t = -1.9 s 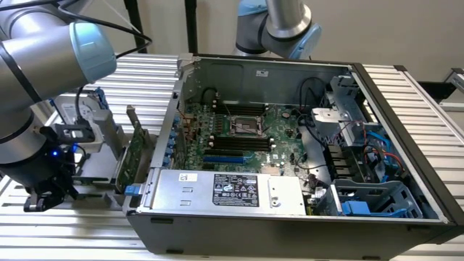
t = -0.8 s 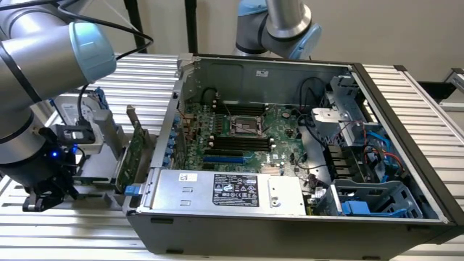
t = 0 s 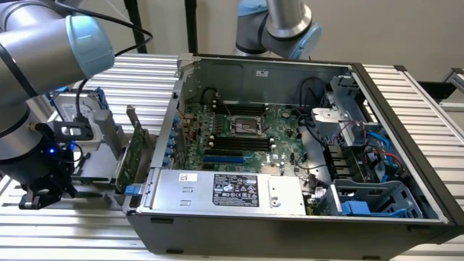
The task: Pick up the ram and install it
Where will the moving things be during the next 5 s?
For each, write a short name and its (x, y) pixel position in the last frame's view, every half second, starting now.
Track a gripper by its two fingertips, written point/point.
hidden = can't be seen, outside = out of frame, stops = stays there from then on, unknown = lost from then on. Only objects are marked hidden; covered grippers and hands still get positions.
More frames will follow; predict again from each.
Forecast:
green RAM stick: (66, 193) (62, 187) (54, 182) (48, 175) (44, 169) (49, 160) (58, 152) (67, 145) (78, 137) (93, 134) (109, 133)
gripper: (67, 195)/(67, 195) (63, 190)/(63, 190) (57, 183)/(57, 183) (52, 175)/(52, 175) (50, 166)/(50, 166) (54, 158)/(54, 158) (63, 149)/(63, 149) (73, 141)/(73, 141) (84, 133)/(84, 133) (98, 128)/(98, 128) (114, 128)/(114, 128)

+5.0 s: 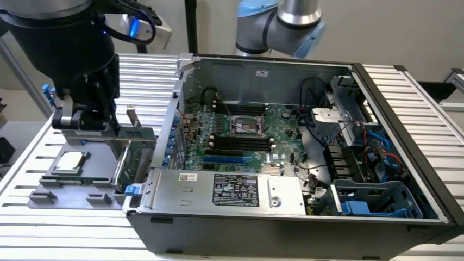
green RAM stick: (109, 133) (124, 133) (139, 133) (155, 132) (170, 132) (185, 131) (200, 131) (215, 130) (230, 129) (237, 125) (240, 120)
gripper: (114, 128)/(114, 128) (130, 128)/(130, 128) (146, 128)/(146, 128) (162, 129)/(162, 129) (177, 128)/(177, 128) (193, 128)/(193, 128) (208, 127)/(208, 127) (223, 128)/(223, 128) (237, 128)/(237, 128) (243, 124)/(243, 124) (246, 120)/(246, 120)

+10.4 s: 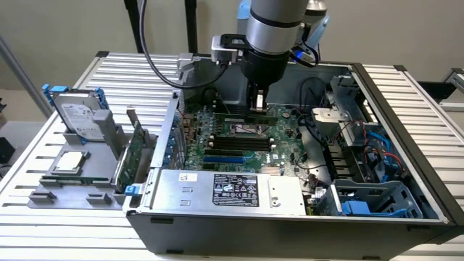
green RAM stick: (246, 120) (246, 123) (245, 126) (244, 129) (243, 131) (243, 134) (242, 136) stops
gripper: (248, 121)/(248, 121) (248, 124)/(248, 124) (247, 127)/(247, 127) (247, 130)/(247, 130) (246, 133)/(246, 133) (246, 135)/(246, 135) (245, 138)/(245, 138) (245, 140)/(245, 140) stops

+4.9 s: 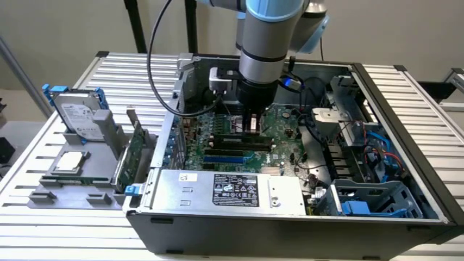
gripper: (245, 142)/(245, 142) (245, 143)/(245, 143) (245, 143)/(245, 143) (245, 144)/(245, 144) (245, 144)/(245, 144) (245, 144)/(245, 144) (244, 145)/(244, 145) (244, 144)/(244, 144) (244, 144)/(244, 144) (244, 145)/(244, 145) (244, 129)/(246, 155)

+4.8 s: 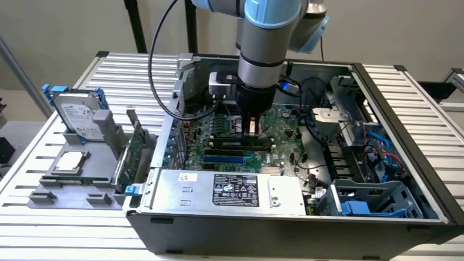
gripper: (244, 141)/(245, 148) (245, 127)/(246, 154) (245, 122)/(247, 149) (245, 138)/(245, 138) stops

